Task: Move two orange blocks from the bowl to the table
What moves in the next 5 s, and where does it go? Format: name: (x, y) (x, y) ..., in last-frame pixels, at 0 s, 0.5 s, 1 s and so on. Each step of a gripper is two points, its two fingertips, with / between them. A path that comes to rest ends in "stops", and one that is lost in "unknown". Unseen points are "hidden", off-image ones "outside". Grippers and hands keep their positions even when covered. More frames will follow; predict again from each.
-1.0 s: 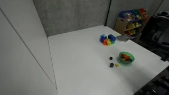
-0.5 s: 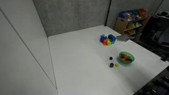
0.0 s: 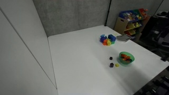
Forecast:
gripper: (162, 38)/(154, 38) (148, 42)/(140, 43) (140, 46)/(132, 48) (132, 48)/(125, 51) (128, 51)/(121, 53) (129, 52)/(122, 53) (130, 53)/(122, 54) (129, 55)/(122, 56) (129, 57)/(121, 58) (128, 58)/(122, 58) (125, 58)/(123, 59)

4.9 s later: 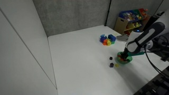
orange block: (123, 56) (121, 56) (119, 53) (115, 52) (111, 56) (107, 59) (102, 60) stops
orange block: (124, 57) (122, 57) (120, 54) (116, 53) (112, 57) (110, 60) (108, 61) (107, 60) stops
black block: (112, 65) (112, 65) (112, 65) (112, 65) (112, 65) (112, 66) (113, 69) (114, 73) stops
gripper: (125, 58)/(123, 59) (123, 56)/(121, 57) (121, 53)/(119, 54) (118, 52)/(115, 52) (113, 55)/(111, 56) (113, 60)/(111, 61) (115, 60)/(110, 62) (116, 56)/(110, 59) (121, 50)/(114, 52) (129, 42)/(122, 45) (142, 32)/(134, 35)

